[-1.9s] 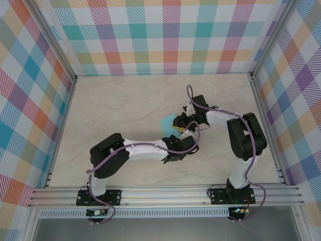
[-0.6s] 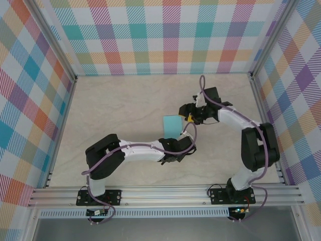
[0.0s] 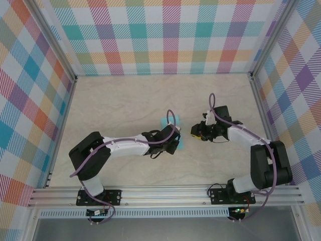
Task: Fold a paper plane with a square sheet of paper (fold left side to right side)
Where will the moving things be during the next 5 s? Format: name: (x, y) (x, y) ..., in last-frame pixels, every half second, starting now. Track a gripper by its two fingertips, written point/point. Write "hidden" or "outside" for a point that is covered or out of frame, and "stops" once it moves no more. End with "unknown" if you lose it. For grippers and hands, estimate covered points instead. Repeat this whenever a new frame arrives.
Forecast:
robot's left gripper: (172, 142)/(172, 142) (168, 141)/(168, 141) (165, 139)/(165, 139) (165, 139)/(165, 139) (165, 139)/(165, 139) (164, 139)/(164, 139) (165, 139)/(165, 139) stops
robot's right gripper: (189, 133)/(192, 135) (181, 146)/(181, 146) stops

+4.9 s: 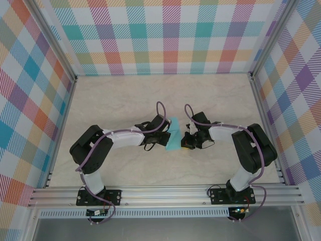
robot's left gripper: (165, 137)/(165, 137) (165, 137)/(165, 137) (165, 137)/(165, 137) (165, 138)/(165, 138) (165, 138)/(165, 138) (165, 138)/(165, 138) (165, 138)/(165, 138) (165, 138)/(165, 138) (162, 133)/(166, 135) (169, 142)/(173, 143) (168, 145)/(171, 145)
robot's right gripper: (181, 147)/(181, 147) (181, 147)/(181, 147) (181, 147)/(181, 147) (181, 147)/(181, 147) (181, 147)/(181, 147) (175, 135)/(175, 135) (170, 135)/(170, 135) (173, 137)/(173, 137) stops

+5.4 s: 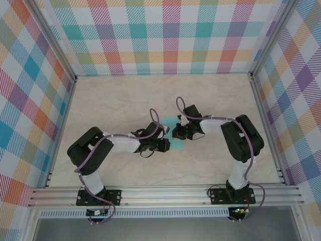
robot's right gripper: (173, 137)/(173, 137) (173, 142)/(173, 142) (170, 142)/(170, 142) (170, 141)/(170, 141) (175, 137)/(175, 137) (183, 128)/(183, 128) (171, 138)/(171, 138) (173, 138)/(173, 138) (177, 134)/(177, 134) stops

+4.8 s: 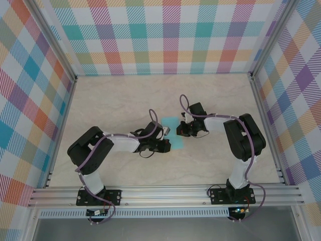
light blue paper sheet: (172, 133) (173, 133) (173, 133) (173, 132) (172, 132) (172, 132) (173, 131) (172, 126) (170, 115) (168, 105) (168, 104)
robot's left gripper: (170, 148)/(170, 148) (167, 147)/(167, 147) (160, 151)/(160, 151) (161, 137)/(168, 136) (164, 135)/(165, 135) (163, 136)/(164, 136) (160, 135)/(166, 134) (148, 126)/(158, 123) (151, 114)/(157, 115) (165, 115)/(167, 118) (166, 115)/(166, 116)
robot's right gripper: (177, 133)/(177, 133) (177, 133)/(177, 133) (177, 133)/(178, 133) (178, 126)/(188, 127) (176, 136)/(188, 139) (170, 130)/(179, 134) (169, 131)/(173, 133) (173, 120)/(173, 120) (175, 100)/(175, 100) (169, 106)/(169, 106) (170, 108)/(170, 109)

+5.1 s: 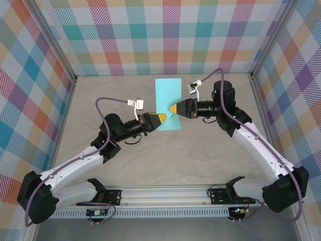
light blue paper sheet: (169, 104) (169, 117) (164, 126) (164, 132) (166, 136) (168, 134) stops
robot's left gripper: (166, 116)/(166, 116) (165, 129)/(165, 129) (161, 135)/(161, 135) (164, 143)/(166, 144) (164, 144)/(168, 146) (173, 139)/(183, 141) (156, 130)/(166, 127) (157, 132)/(166, 128) (156, 135)/(165, 131) (158, 136)/(165, 133) (160, 136)/(163, 135)
robot's right gripper: (170, 109)/(172, 110) (200, 112)/(218, 111) (223, 120)/(246, 121) (229, 124)/(253, 125) (230, 126)/(254, 127) (218, 129)/(239, 128) (186, 126)/(198, 129) (167, 117)/(175, 120) (166, 119)/(175, 122) stops

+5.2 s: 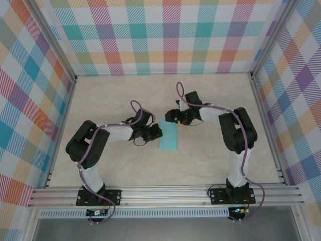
robot's left gripper: (161, 135)/(162, 135) (162, 135)/(162, 135) (161, 136)/(161, 136) (162, 136)/(162, 136) (160, 137)/(162, 135) (153, 129)/(160, 127) (168, 125)/(171, 124) (170, 127)/(173, 126) stops
robot's right gripper: (166, 120)/(175, 122) (170, 127)/(181, 122) (165, 161)/(174, 148) (157, 154)/(162, 143) (161, 147)/(161, 147) (162, 148)/(162, 148) (162, 150)/(162, 150) (163, 147)/(163, 147) (169, 142)/(169, 142) (172, 140)/(172, 140) (174, 139)/(174, 139)

